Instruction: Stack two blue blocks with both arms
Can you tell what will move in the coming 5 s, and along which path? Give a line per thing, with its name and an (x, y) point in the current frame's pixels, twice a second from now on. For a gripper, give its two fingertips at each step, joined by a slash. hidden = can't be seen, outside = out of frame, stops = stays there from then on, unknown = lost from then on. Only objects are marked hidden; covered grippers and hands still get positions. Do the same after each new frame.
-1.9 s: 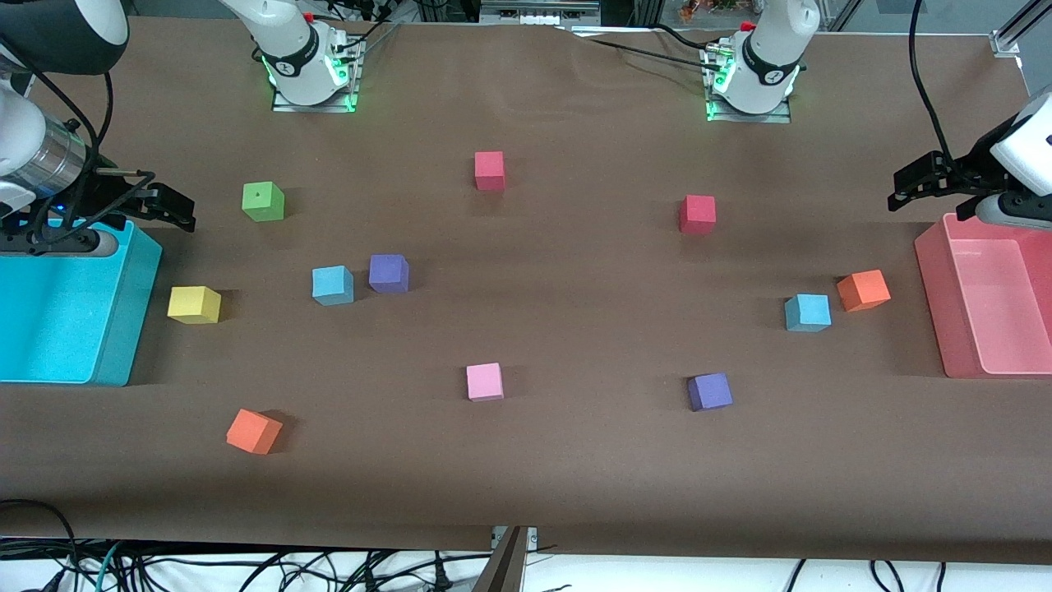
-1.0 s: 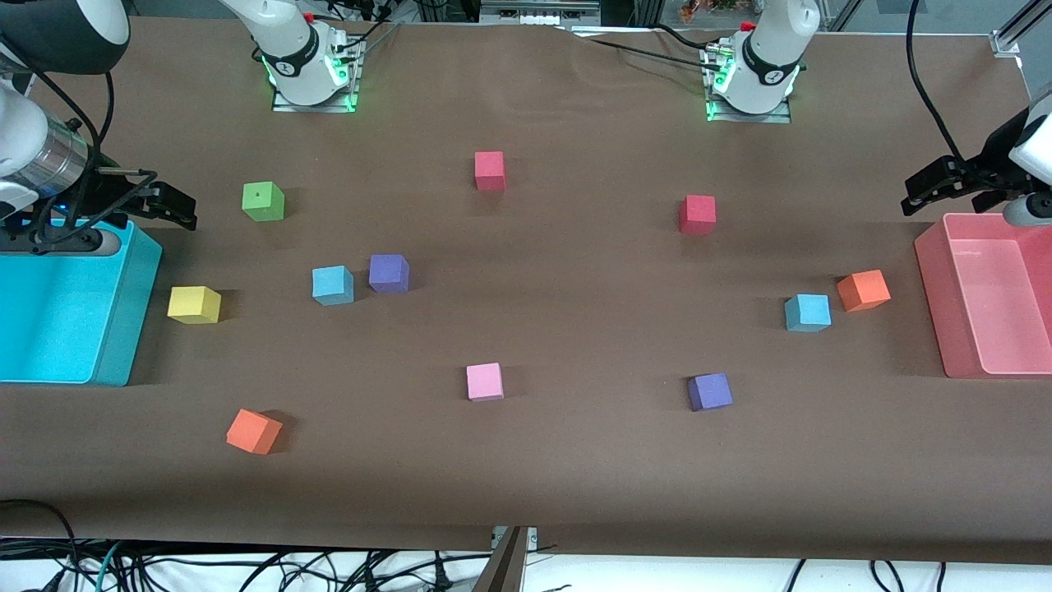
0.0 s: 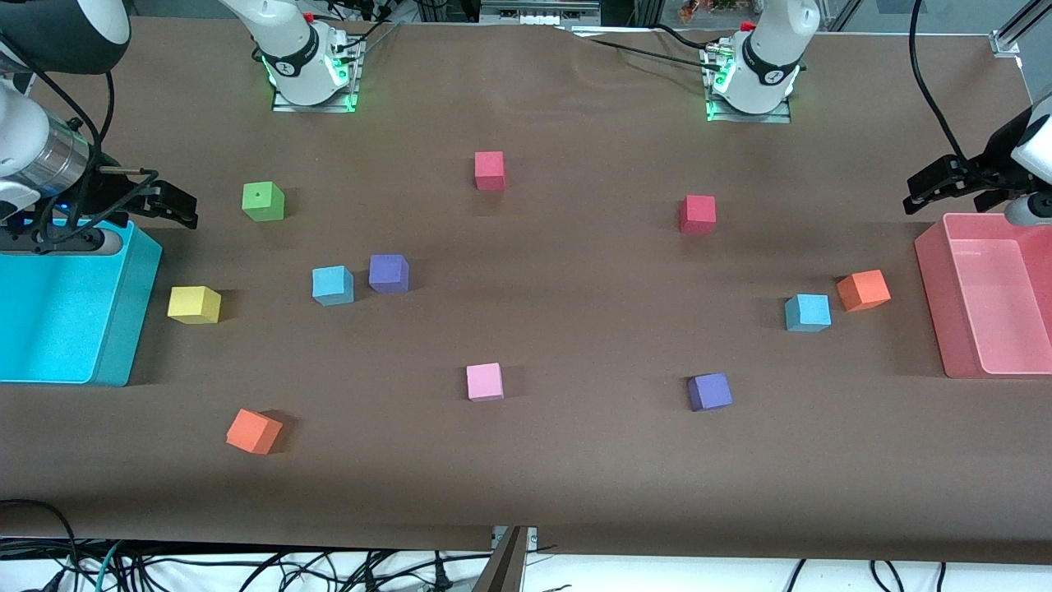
light blue block: (332, 285) (332, 285) (332, 285) (332, 285) (332, 285) (332, 285) (334, 286) (336, 287) (336, 288) (317, 280) (425, 256)
robot's right gripper: (130, 222)/(193, 223) (130, 222)/(193, 223) (133, 217)/(195, 218) (141, 217)/(203, 217) (191, 227)/(249, 223) (272, 273)/(319, 268) (302, 286)/(345, 279) (313, 287)/(352, 281) (322, 289)/(346, 284) (296, 272)/(325, 268) (413, 246)/(442, 243)

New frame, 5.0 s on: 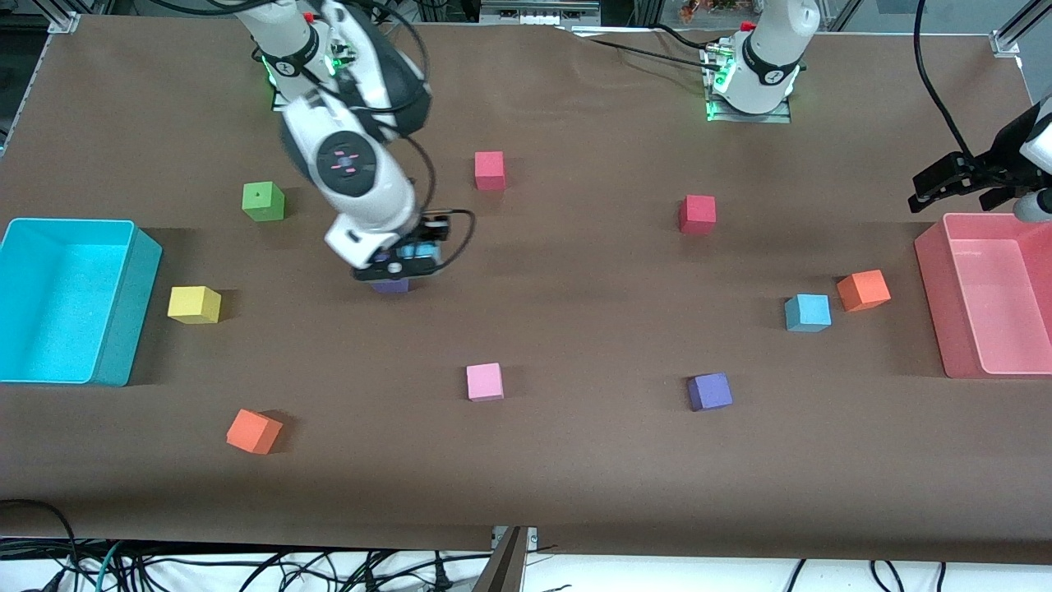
light blue block: (419, 255) (493, 263) stops
light blue block: (807, 312) (807, 312) (807, 312) (807, 312) (807, 312) (807, 312) (807, 312) (807, 312) (793, 311) (780, 310) (730, 299)
robot's left gripper: (914, 206)/(980, 203) (915, 206)/(980, 203) (914, 206)/(980, 203) (910, 212)/(975, 209) (882, 260)/(940, 256) (850, 274)/(903, 271) (816, 317)/(865, 315) (797, 316)/(842, 317) (786, 307)/(828, 307) (798, 321)/(826, 322) (726, 295)/(755, 299)
robot's right gripper: (403, 245)/(432, 243) (479, 262)/(505, 259) (483, 264)/(508, 262) (480, 268)/(523, 264) (455, 238)/(503, 232) (432, 212)/(478, 187) (409, 222)/(442, 189) (452, 247)/(478, 212) (458, 263)/(480, 227) (467, 271)/(487, 234) (470, 276)/(489, 239)

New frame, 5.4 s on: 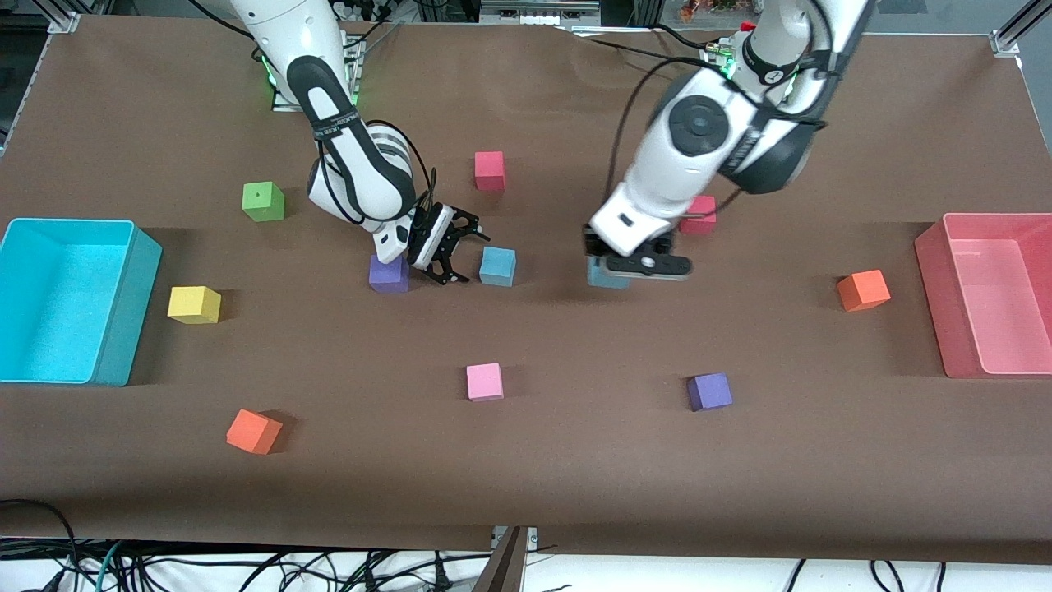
light blue block: (608, 270) (500, 258) (498, 251) stops
robot's left gripper: (594, 260)/(622, 262) (504, 246)/(530, 246) (488, 243)/(513, 244) (483, 244)/(508, 245) (476, 246)/(519, 248) (473, 248)/(519, 249) (522, 257)/(571, 250) (667, 264)/(723, 256) (818, 240)/(879, 236) (878, 224)/(941, 220) (877, 224)/(940, 220)
robot's right gripper: (469, 277)/(487, 240) (465, 280)/(483, 243) (466, 281)/(482, 243) (466, 281)/(482, 243) (465, 281)/(482, 243) (463, 282)/(479, 244) (440, 268)/(460, 230) (432, 249)/(458, 214) (435, 228)/(454, 195) (359, 206)/(381, 173) (225, 199)/(278, 187)

